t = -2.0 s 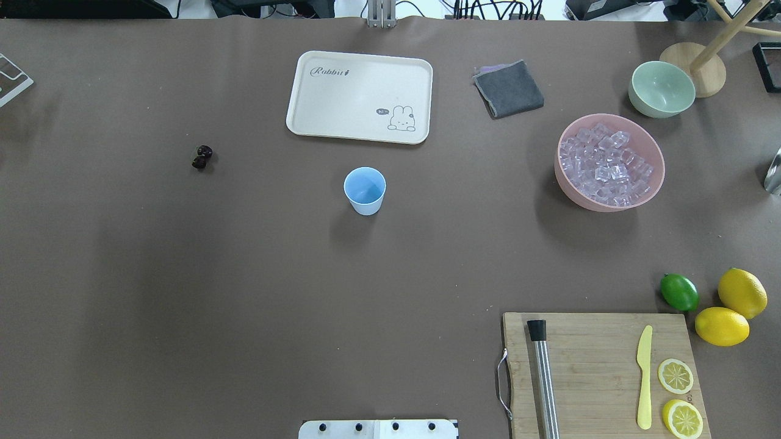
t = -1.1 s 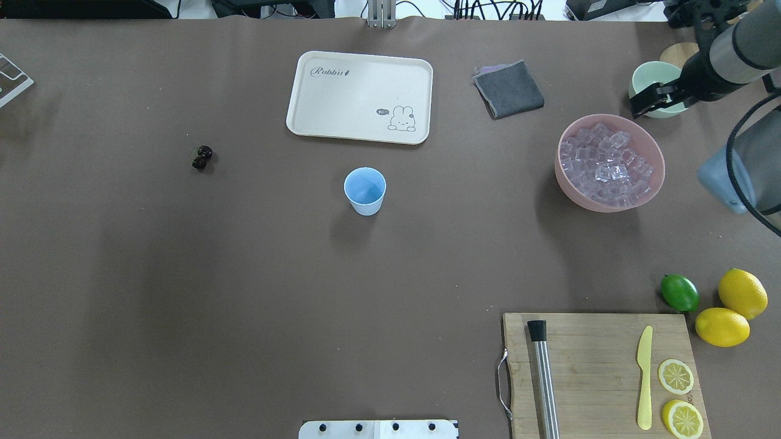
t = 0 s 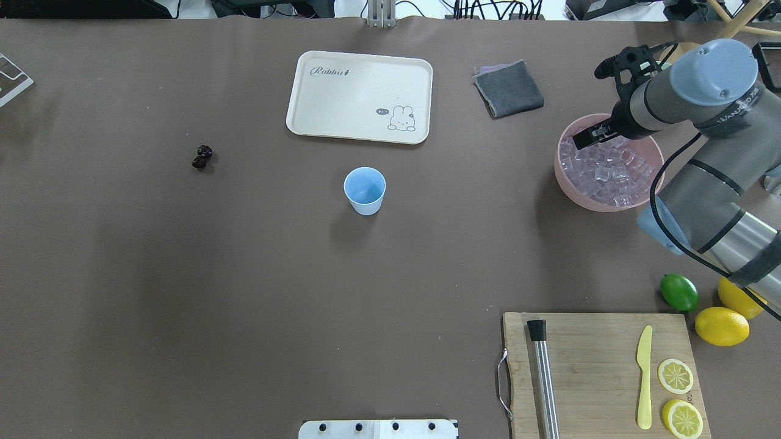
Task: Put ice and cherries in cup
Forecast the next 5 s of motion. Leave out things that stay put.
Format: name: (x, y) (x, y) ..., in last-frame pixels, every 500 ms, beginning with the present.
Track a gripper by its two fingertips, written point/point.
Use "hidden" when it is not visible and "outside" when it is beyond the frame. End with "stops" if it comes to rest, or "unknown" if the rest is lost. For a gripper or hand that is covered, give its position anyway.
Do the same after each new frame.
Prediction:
clear ice cube: (592, 152) (592, 152) (592, 152) (592, 152) (595, 149) (595, 144) (566, 139) (466, 134) (381, 149) (367, 164) (367, 179)
robot's right gripper: (581, 143)/(622, 127) (587, 149)/(628, 131) (590, 153)/(629, 136) (596, 151)/(623, 139) (603, 148)/(620, 140) (606, 147)/(617, 141) (582, 132)/(596, 128) (461, 130)/(475, 128) (364, 144)/(378, 143) (358, 159)/(372, 157) (360, 169)/(375, 168)

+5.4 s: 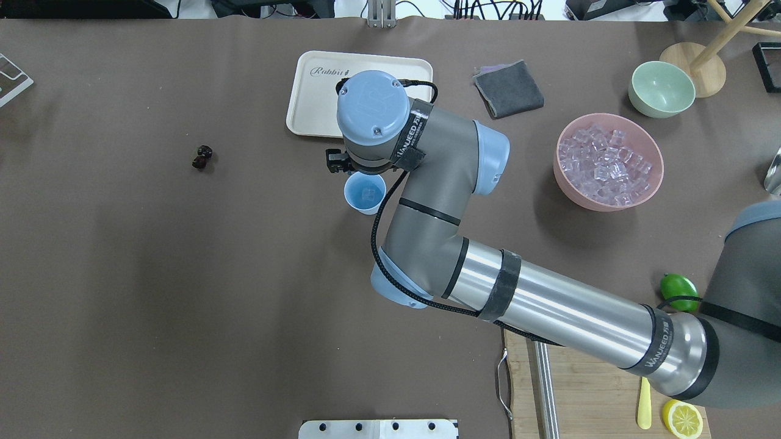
clear ice cube: (605, 173) (605, 173) (605, 173) (605, 173) (605, 173) (605, 173) (605, 173) (607, 173) (610, 171) (613, 170) (585, 151)
robot's right gripper: (354, 168)/(393, 165) (463, 137)/(509, 125) (577, 149)/(616, 128) (616, 162)/(653, 140) (614, 161)/(651, 139) (602, 170)/(639, 149) (603, 172)/(639, 150) (608, 177)/(642, 152) (608, 176)/(637, 153) (614, 170)/(626, 161) (613, 163)/(623, 156)

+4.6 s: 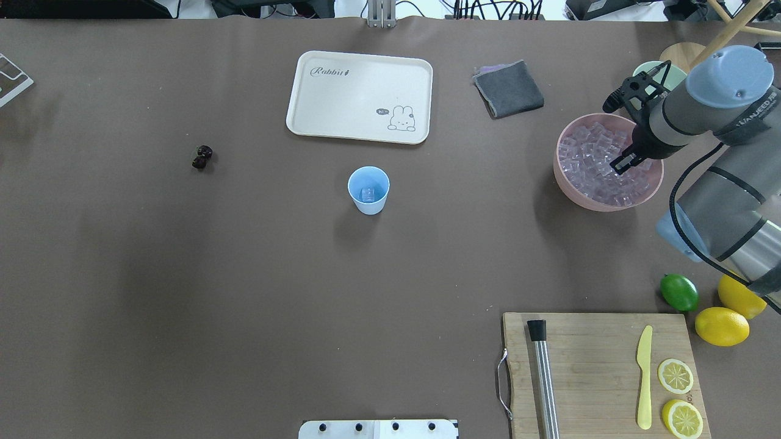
clear ice cube: (614, 169) (576, 145) (529, 125) (402, 147) (375, 181) (371, 188) stops
robot's right gripper: (615, 170)/(625, 162) (609, 157)/(619, 149) (518, 124)/(531, 120) (398, 146)/(412, 145) (366, 179)/(380, 178) (359, 187)/(373, 186) (360, 184)/(373, 183) (350, 177)/(386, 173) (438, 166)/(486, 158) (577, 186)/(619, 163) (608, 172)/(645, 147)

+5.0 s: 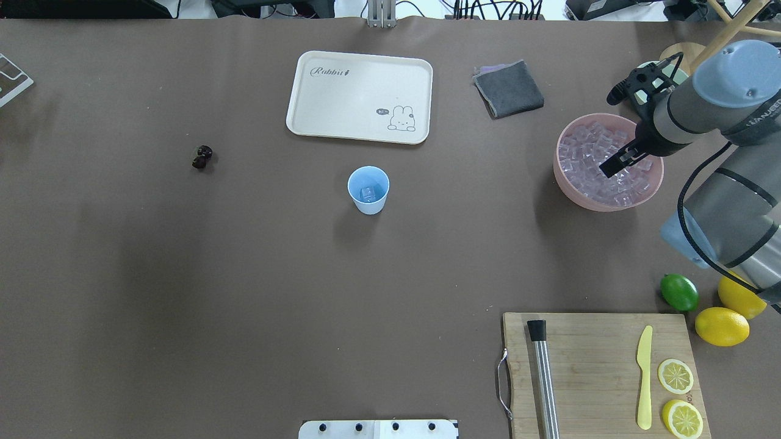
clear ice cube: (594, 173) (594, 173) (594, 173) (594, 173) (594, 173) (595, 173) (597, 171) (597, 170) (582, 156) (538, 129) (413, 146)
robot's right gripper: (606, 171)/(644, 146) (598, 167)/(635, 142) (597, 174)/(633, 150) (596, 177)/(630, 154) (593, 177)/(625, 155) (597, 175)/(621, 159) (597, 173)/(615, 161) (600, 170)/(609, 164) (601, 163)/(610, 157) (535, 136)/(546, 133) (392, 144)/(405, 143)

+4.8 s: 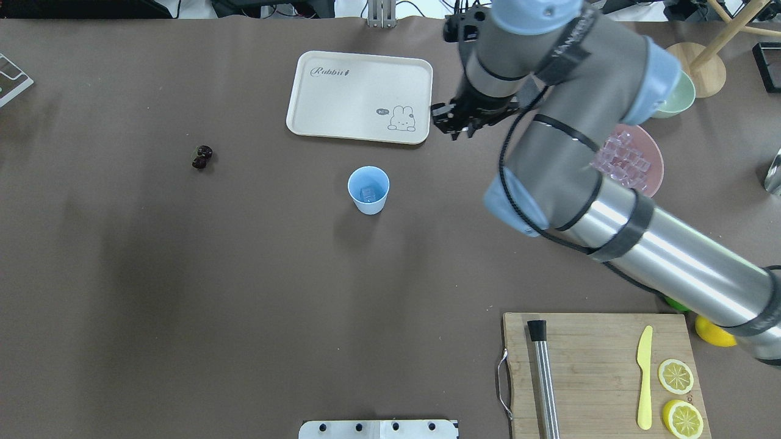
clear ice cube: (463, 132) (379, 160) (373, 180) hidden (372, 190) stops
pair of dark cherries: (203, 157) (203, 157) (203, 157) (203, 157) (203, 157) (203, 157) (203, 157) (203, 157) (203, 157) (203, 157) (223, 144)
robot's left gripper: outside outside outside/(3, 134) outside/(10, 131) outside/(30, 119) (125, 111)/(162, 121) (189, 148)/(226, 155) (187, 153)/(224, 161) (194, 157)/(218, 162) (200, 160)/(211, 162) (221, 147)/(228, 148)
robot's right gripper: (454, 136)/(467, 134) (366, 164)/(379, 163) (365, 180)/(377, 179) (367, 188)/(380, 187) (354, 186)/(395, 182) (450, 153)/(499, 143) (580, 159)/(624, 142) (665, 193)/(701, 174) (715, 206)/(749, 184) stops

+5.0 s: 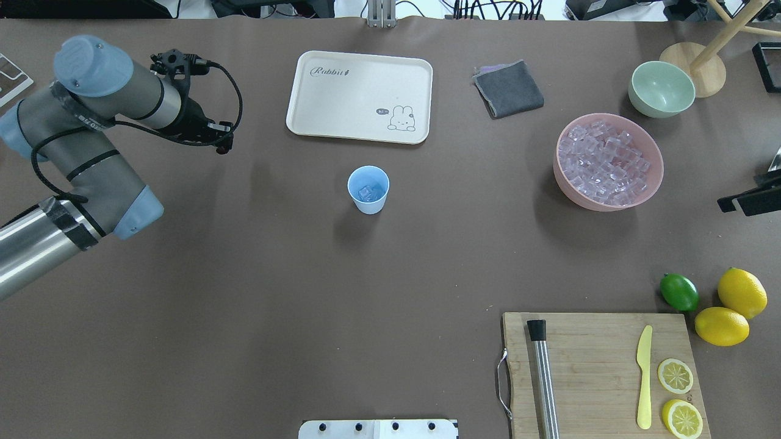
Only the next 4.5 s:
pair of dark cherries: (225, 143) (282, 133) (326, 151) (359, 174) (366, 191) stops
robot's left gripper: (223, 146)/(231, 147) (281, 133)/(289, 132) (330, 141)/(339, 140) (358, 178)/(367, 178) (363, 193)/(372, 192) (354, 193)/(380, 192) (304, 155)/(347, 151) (129, 96)/(174, 93) outside outside
robot's right gripper: (721, 205)/(755, 183) (750, 210)/outside (773, 202)/outside outside outside outside stops

